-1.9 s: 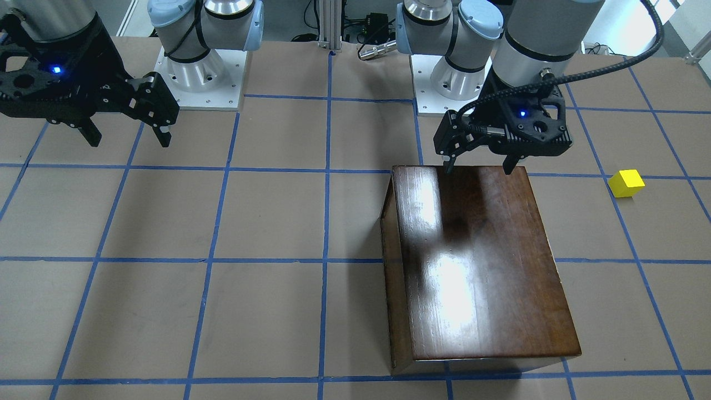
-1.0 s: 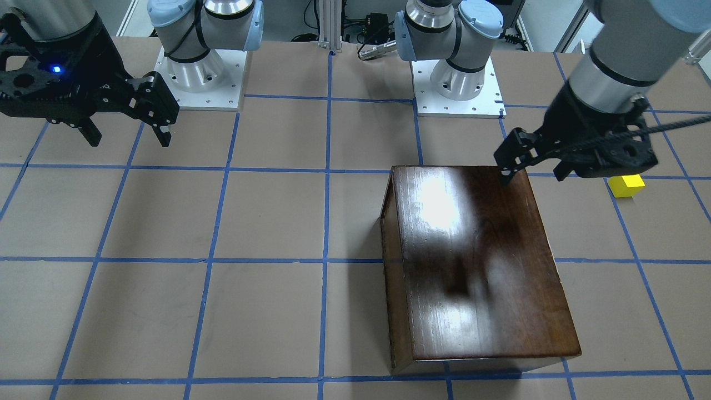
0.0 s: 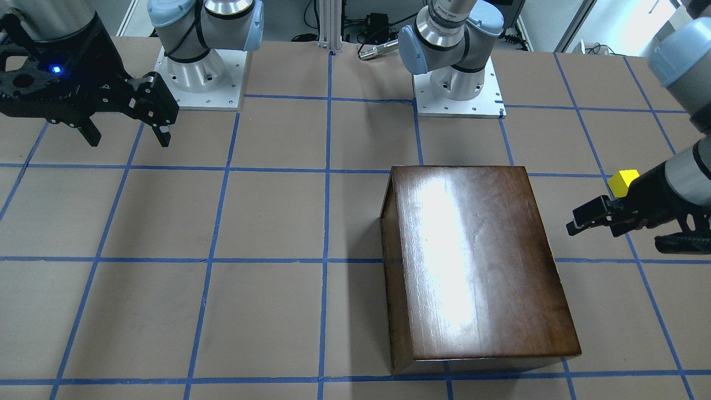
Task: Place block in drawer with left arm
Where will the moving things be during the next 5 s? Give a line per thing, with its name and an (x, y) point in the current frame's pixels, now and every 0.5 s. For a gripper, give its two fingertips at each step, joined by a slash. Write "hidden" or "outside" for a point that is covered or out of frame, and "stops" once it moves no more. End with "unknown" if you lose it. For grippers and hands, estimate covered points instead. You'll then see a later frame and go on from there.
wooden drawer with pale interior: hidden hidden hidden hidden hidden hidden (498, 263) (514, 263) (528, 263) (538, 262) (544, 262)
robot's left gripper: (608, 231)/(567, 230) (600, 249)/(562, 246) (587, 252)/(551, 249) (579, 257)/(544, 252) (573, 259)/(540, 255) (571, 261)/(538, 257) (583, 258)/(548, 255) (605, 253)/(570, 251) (619, 249)/(585, 247) (627, 246)/(594, 245) (631, 244)/(598, 244)

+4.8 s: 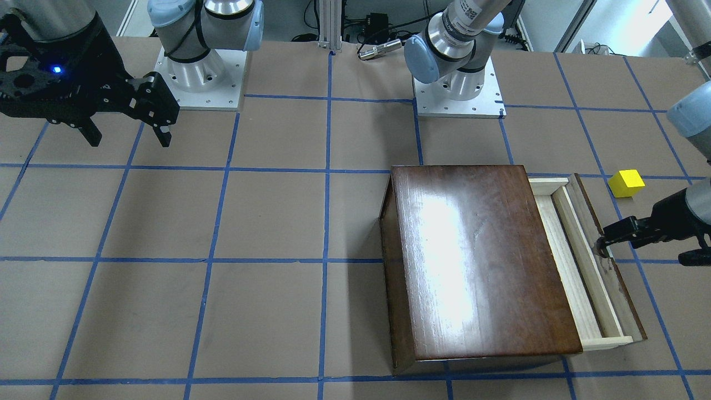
robot's left gripper: (629, 245)/(597, 244) (632, 245)/(600, 245) (635, 243)/(602, 243) (657, 222)/(621, 217) (683, 197)/(646, 177) (659, 196)/(631, 167) (643, 196)/(621, 167) (637, 190)/(619, 161) (634, 192)/(618, 163) (632, 195)/(616, 166) (628, 197)/(613, 168)

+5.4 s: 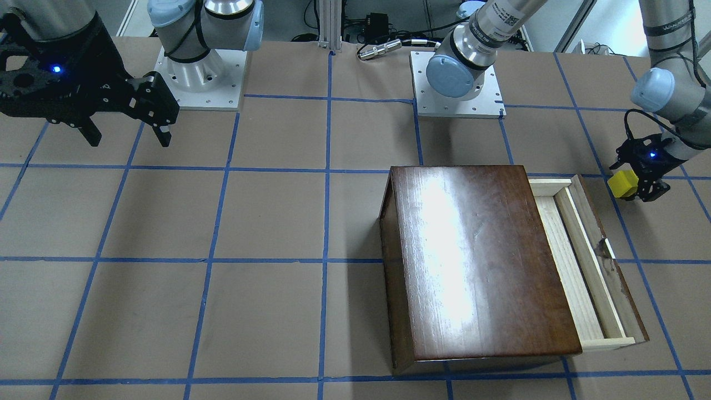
yellow block: (624, 183) (623, 182) (624, 180) (633, 178) (642, 181) (652, 190) (662, 198) (629, 216) (591, 236) (582, 240) (576, 243)
robot's left gripper: (626, 199)/(611, 170) (621, 196)/(610, 176) (621, 194)/(612, 177) (629, 192)/(619, 175) (646, 189)/(636, 171) (681, 193)/(668, 171) (665, 218)/(653, 193) (613, 237)/(602, 211) (585, 256)/(575, 229) (577, 265)/(568, 239) (570, 265)/(562, 240)

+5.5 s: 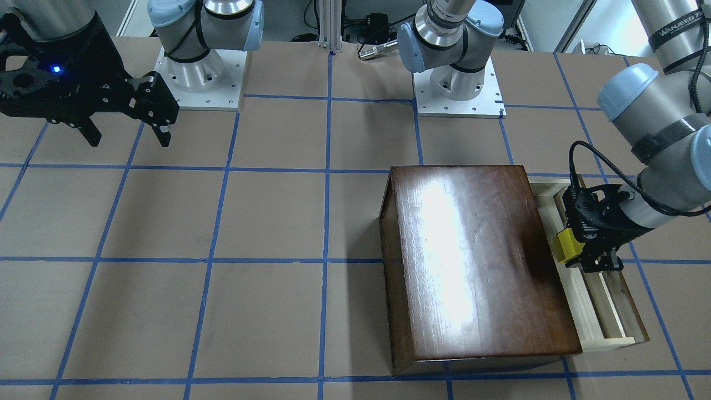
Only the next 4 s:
robot's left gripper: (566, 264)/(559, 238) (569, 267)/(559, 233) (577, 250)/(564, 214) (564, 212)/(539, 176) (530, 194)/(495, 164) (499, 178)/(456, 160) (501, 152)/(450, 145) (516, 137)/(462, 137) (525, 134)/(469, 136)

